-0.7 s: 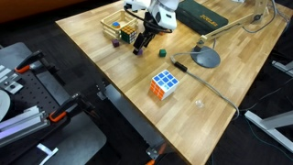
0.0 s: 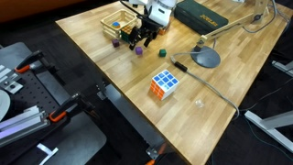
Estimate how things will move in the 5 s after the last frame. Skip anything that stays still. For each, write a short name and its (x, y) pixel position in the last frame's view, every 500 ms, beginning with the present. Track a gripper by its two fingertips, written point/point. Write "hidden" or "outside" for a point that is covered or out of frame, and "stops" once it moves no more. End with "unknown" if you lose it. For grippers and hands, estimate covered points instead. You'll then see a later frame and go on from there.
gripper: (132, 49)/(144, 46) (131, 45)/(146, 43) (128, 48)/(144, 47) (131, 50)/(144, 49) (135, 51)/(140, 51) (133, 43)/(138, 43) (136, 20)/(140, 18) outside outside outside outside

